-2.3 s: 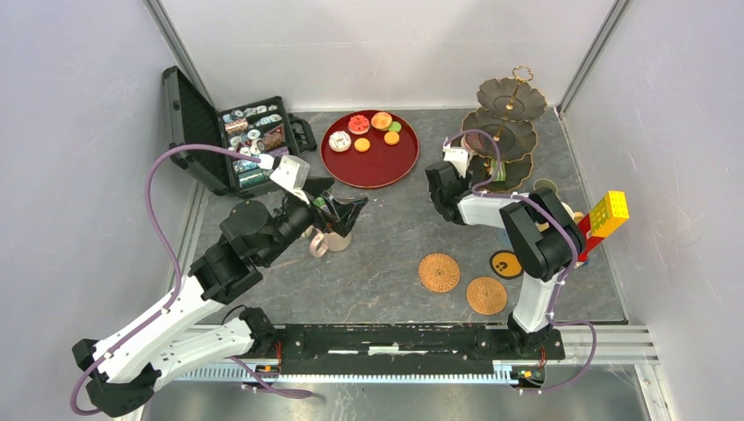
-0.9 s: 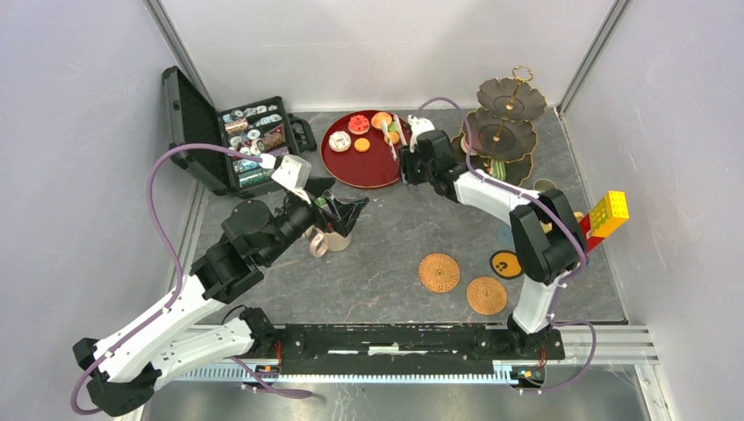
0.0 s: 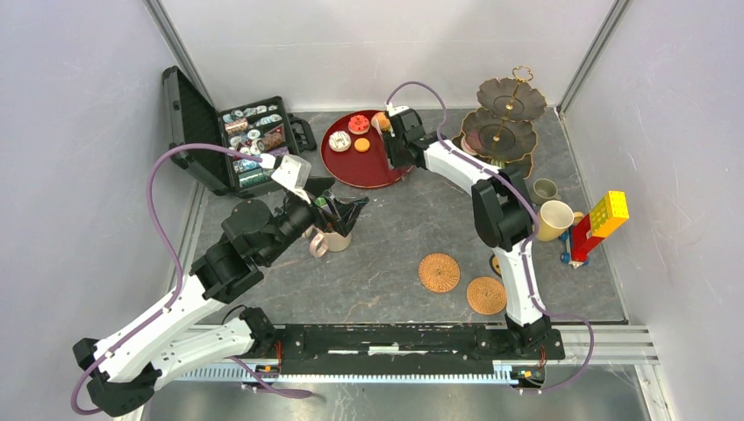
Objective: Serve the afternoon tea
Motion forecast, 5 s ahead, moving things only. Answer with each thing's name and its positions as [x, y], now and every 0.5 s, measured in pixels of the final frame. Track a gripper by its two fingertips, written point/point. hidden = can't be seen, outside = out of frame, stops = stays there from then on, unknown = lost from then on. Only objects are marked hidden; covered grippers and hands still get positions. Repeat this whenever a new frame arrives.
orange round pastry: [381, 120] [381, 119] [380, 119] [379, 119] [381, 122] [389, 132] [407, 150] [449, 155] [471, 163] stops
white-tipped serving tongs: [391, 147] [389, 148] [388, 146] [387, 146] [390, 148] [401, 157] [420, 175] [459, 183] [475, 190] stops
robot's right gripper: [393, 163]/[406, 159] [392, 164]/[405, 160] [390, 161]/[404, 157] [389, 154]/[401, 150] [393, 162]/[405, 159] [399, 168]/[411, 164] [424, 198]/[436, 194] [454, 204]/[468, 204] [469, 208]/[482, 210] stops

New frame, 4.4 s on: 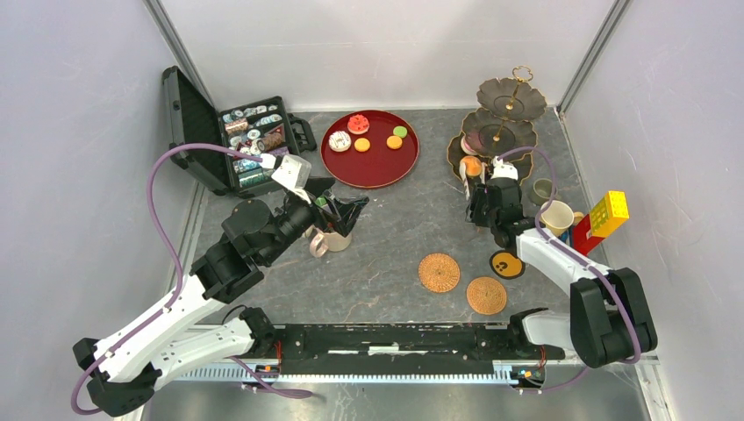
red frosted donut: [358, 123] [358, 123] [358, 123] [358, 123] [358, 123] [358, 123] [358, 123] [359, 124] [373, 131] [430, 146] [526, 149]
white-tipped serving tongs: [475, 191] [475, 192] [477, 193] [448, 190] [391, 147] [375, 135] [372, 139] [373, 141] [389, 151] [448, 174] [527, 178]
robot's right gripper: [469, 209]/[482, 211] [468, 206]/[484, 208] [470, 209]/[486, 211] [445, 210]/[458, 208] [387, 162]/[400, 159] [374, 148]/[387, 145] [371, 152]/[385, 149] [373, 153]/[384, 151] [389, 159]/[400, 156] [447, 196]/[461, 190] [516, 204]/[534, 205]

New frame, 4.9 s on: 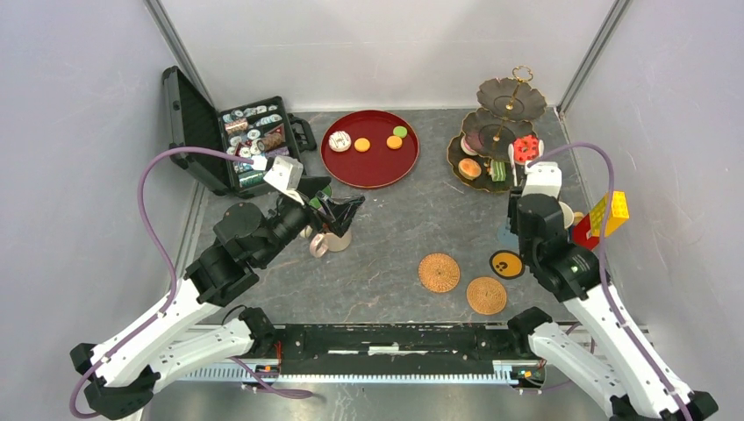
red frosted donut: [525, 149] [528, 148] [528, 141] [522, 140] [516, 139] stops
white-tipped serving tongs: [527, 178] [528, 176] [530, 170] [532, 178] [533, 186] [513, 193] [505, 195] [503, 195] [508, 195] [508, 201] [447, 208]
robot's right gripper: [516, 204]/[534, 205] [519, 194]/[536, 196] [520, 181]/[536, 183] [517, 170]/[532, 173] [514, 170]/[535, 173] [508, 178]/[531, 181] [489, 204]/[508, 207] [493, 209]/[504, 211] [500, 210]/[500, 210] [501, 217]/[501, 217] [455, 242]/[455, 242]

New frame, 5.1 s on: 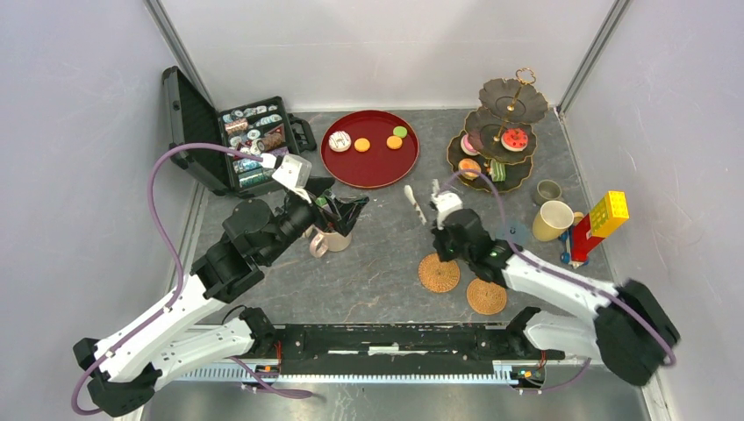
white-tipped serving tongs: [430, 209] [408, 212] [406, 215] [406, 215] [406, 216] [408, 216] [386, 190] [365, 169] [360, 165] [355, 162] [355, 161]
robot's left gripper: [335, 179]/[366, 196] [337, 179]/[369, 196] [337, 179]/[370, 195] [346, 180]/[379, 193] [348, 167]/[382, 180] [337, 165]/[372, 179] [330, 170]/[365, 184] stops
robot's right gripper: [435, 242]/[435, 242] [413, 246]/[419, 243] [407, 247]/[434, 231] [410, 244]/[437, 231] [405, 237]/[422, 227] [411, 236]/[423, 229] [395, 212]/[409, 206] [365, 179]/[378, 173] [358, 175]/[371, 167] [355, 172]/[368, 163] [356, 166]/[364, 161]

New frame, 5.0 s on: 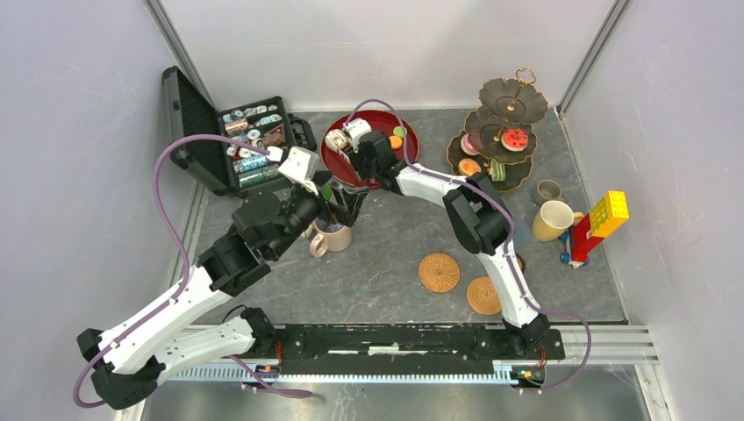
white drizzled donut: [336, 140] [356, 123] [431, 117] [470, 135] [482, 132] [485, 137] [488, 139] [489, 141] hidden [489, 141] [489, 141]
white-tipped serving tongs: [355, 160] [374, 141] [445, 142] [479, 164] [488, 160] [490, 162] [492, 160] [473, 160] [422, 157] [401, 156] [401, 161]
robot's right gripper: [356, 166]/[364, 161] [378, 159]/[389, 154] [445, 166]/[458, 164] [469, 177]/[482, 177] [482, 174]/[495, 175] [480, 174]/[498, 176] [484, 172]/[504, 173] [475, 175]/[495, 173] [410, 171]/[425, 166] [397, 159]/[415, 157] [396, 159]/[415, 157]

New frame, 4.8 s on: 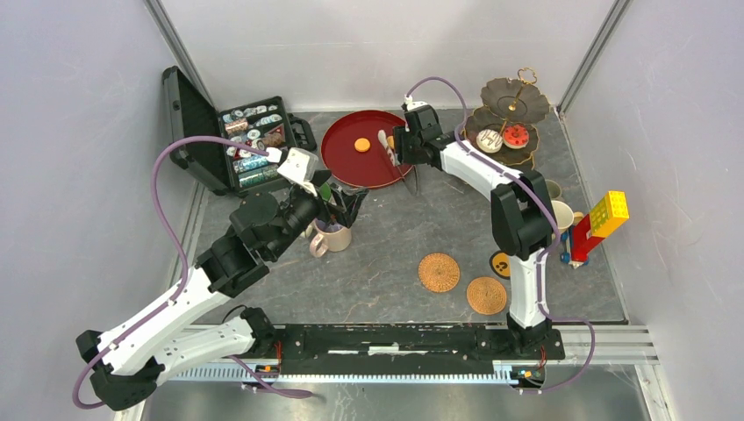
white-tipped serving tongs: [401, 160] [400, 163] [400, 163] [400, 162] [399, 162] [400, 144] [397, 149] [395, 154] stops
robot's right gripper: [398, 159]/[416, 157] [399, 173]/[424, 167] [401, 177]/[422, 171] [405, 172]/[416, 168] [403, 172]/[414, 169] [405, 160]/[416, 156] [402, 161]/[412, 159] [398, 169]/[408, 167] [388, 166]/[410, 160] [384, 170]/[405, 162] [389, 167]/[401, 161]

